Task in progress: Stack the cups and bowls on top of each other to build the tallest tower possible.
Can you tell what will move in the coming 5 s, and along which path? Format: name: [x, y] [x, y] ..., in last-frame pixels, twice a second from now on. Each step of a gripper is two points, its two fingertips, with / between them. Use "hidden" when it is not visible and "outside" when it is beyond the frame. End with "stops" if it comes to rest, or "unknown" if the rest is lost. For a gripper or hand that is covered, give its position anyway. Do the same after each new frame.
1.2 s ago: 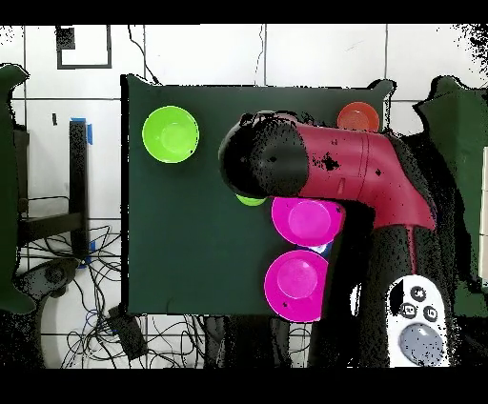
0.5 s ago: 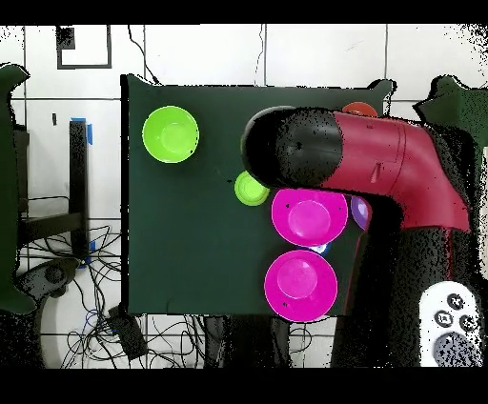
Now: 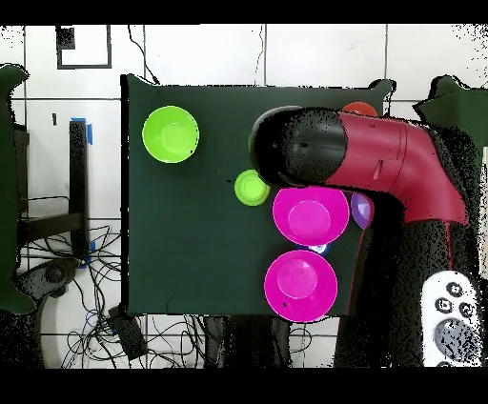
gripper: [287, 139]/[307, 143] [282, 150]/[300, 154] [276, 159]/[293, 163] [277, 158]/[293, 161] [272, 143]/[288, 146] [245, 120]/[261, 122] [248, 126]/[264, 128] [266, 144]/[282, 146] [255, 154]/[271, 157] stops

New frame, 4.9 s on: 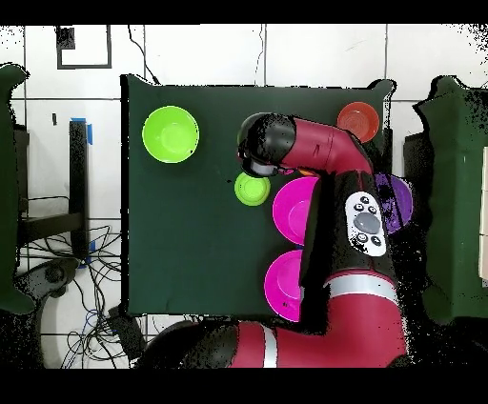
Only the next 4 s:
gripper: [255, 154]/[271, 158] [251, 159]/[266, 163] [245, 165]/[260, 168] [252, 174]/[265, 177] [251, 175]/[265, 178] [247, 176]/[261, 179] [251, 174]/[265, 177] [249, 188]/[263, 191] [249, 193]/[263, 196]

